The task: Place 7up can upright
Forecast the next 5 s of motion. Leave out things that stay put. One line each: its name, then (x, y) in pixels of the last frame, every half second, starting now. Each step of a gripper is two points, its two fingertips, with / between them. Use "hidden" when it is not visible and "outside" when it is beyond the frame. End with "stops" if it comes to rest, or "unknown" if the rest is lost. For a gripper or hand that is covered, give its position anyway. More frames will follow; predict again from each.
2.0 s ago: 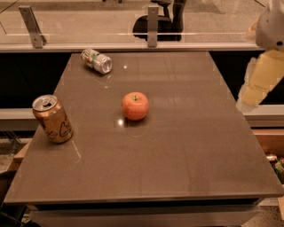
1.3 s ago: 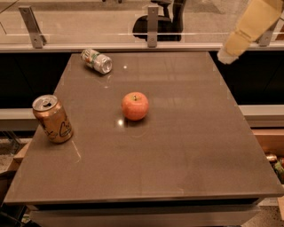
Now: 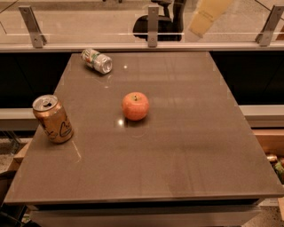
robot gripper with yellow fingers: (189, 40)/(213, 0) (167, 35)/(187, 0) (146, 38)/(168, 0) (138, 52)/(155, 9) (134, 52)/(156, 13) (128, 51)/(156, 18) (119, 46)/(151, 19) (111, 46)/(147, 23) (98, 53)/(137, 29) (86, 59)/(126, 34) (81, 63)/(122, 42)

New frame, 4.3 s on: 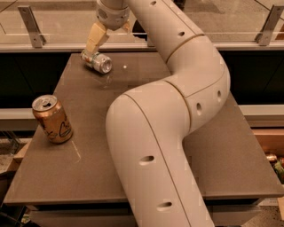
robot gripper with yellow fingers: (88, 58)/(127, 32) (83, 61)/(123, 40) (85, 65)/(126, 46) (89, 67)/(129, 50) (89, 67)/(129, 48) (84, 67)/(123, 47) (82, 69)/(121, 49) (81, 71)/(120, 51) (81, 72)/(118, 53) (88, 72)/(111, 57) (91, 72)/(108, 58)

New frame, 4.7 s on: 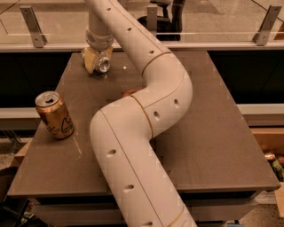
green and silver 7up can: (95, 61) (94, 60) (93, 60) (95, 58) (97, 56) (99, 52) (101, 41) (102, 25) (105, 18) stops
robot gripper with yellow fingers: (90, 72)/(109, 59) (91, 72)/(108, 58) (91, 71)/(107, 58) (93, 69)/(109, 56) (95, 67)/(110, 54) (97, 63)/(112, 50) (98, 53)/(115, 40) (99, 40)/(117, 25) (101, 35)/(118, 19) (102, 35)/(118, 20) (100, 36)/(116, 21)

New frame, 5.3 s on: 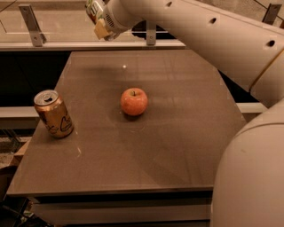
green and silver 7up can: (102, 18) (103, 20) (104, 23) (107, 26) (108, 31) (108, 36) (110, 41) (110, 44) (110, 46) (109, 49) (108, 51)
robot gripper with yellow fingers: (98, 36)/(114, 21) (98, 38)/(113, 25) (100, 40)/(114, 28) (102, 42)/(116, 31) (102, 46)/(116, 35) (101, 50)/(116, 39) (102, 54)/(117, 43) (102, 55)/(116, 45) (102, 58)/(116, 48) (102, 60)/(115, 50) (101, 62)/(114, 51)

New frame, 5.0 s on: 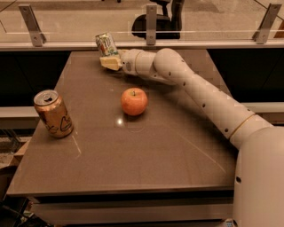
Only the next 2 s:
green and silver 7up can: (108, 51) (107, 51) (106, 51) (102, 51) (94, 51)
robot gripper with yellow fingers: (101, 62)/(114, 51) (100, 62)/(114, 52) (98, 62)/(113, 52) (94, 64)/(115, 51) (89, 70)/(122, 49)

